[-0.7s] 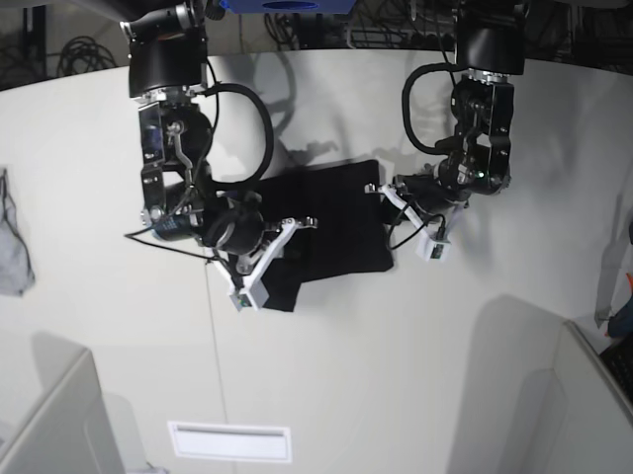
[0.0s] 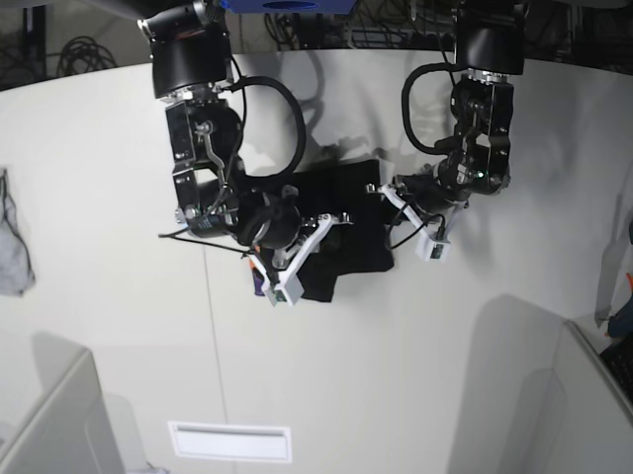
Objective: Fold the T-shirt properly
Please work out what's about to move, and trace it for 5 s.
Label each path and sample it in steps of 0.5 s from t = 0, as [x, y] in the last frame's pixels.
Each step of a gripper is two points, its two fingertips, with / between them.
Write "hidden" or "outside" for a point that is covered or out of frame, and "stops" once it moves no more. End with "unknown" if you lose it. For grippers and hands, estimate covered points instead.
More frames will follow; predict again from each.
black T-shirt with sun print: [318, 227] [322, 225] [325, 224] [328, 222] [331, 221] [334, 221] [335, 221] [335, 221] [336, 211] [338, 186] [341, 163]
robot's left gripper: [386, 218]/[386, 218] [394, 216]/[394, 216] [447, 183]/[447, 183] [508, 168]/[508, 168] [515, 174]/[515, 174] [513, 163]/[513, 163] [510, 157]/[510, 157] [475, 216]/[428, 204] [409, 220]/[364, 219] [387, 212]/[382, 209] [374, 206]/[374, 199]
robot's right gripper: [333, 251]/[328, 251] [358, 239]/[353, 240] [354, 244]/[349, 244] [390, 231]/[345, 240] [422, 238]/[388, 257] [345, 255]/[345, 255] [382, 241]/[382, 241] [272, 239]/[272, 239] [255, 237]/[255, 237] [211, 237]/[211, 237] [191, 213]/[191, 213]

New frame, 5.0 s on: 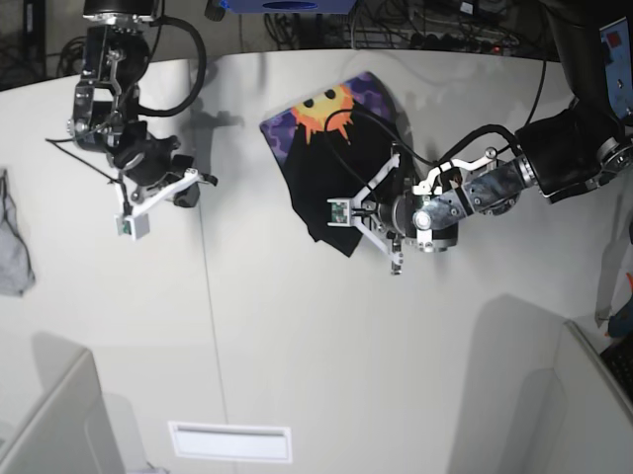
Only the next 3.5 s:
black T-shirt with sun print: [341, 162] [339, 162] [334, 162] [330, 168] [328, 173] stops
robot's left gripper: [374, 209]/[374, 202] [349, 215]/[351, 207] [338, 214]/[340, 207] [334, 235]/[341, 211] [320, 337]/[317, 291] [547, 239]/[547, 239] [552, 53]/[551, 53] outside
robot's right gripper: [189, 211]/[189, 211] [204, 173]/[203, 173] [241, 155]/[241, 155] [241, 154]/[241, 154] [238, 152]/[237, 152] [129, 126]/[128, 126] [88, 26]/[87, 27] outside

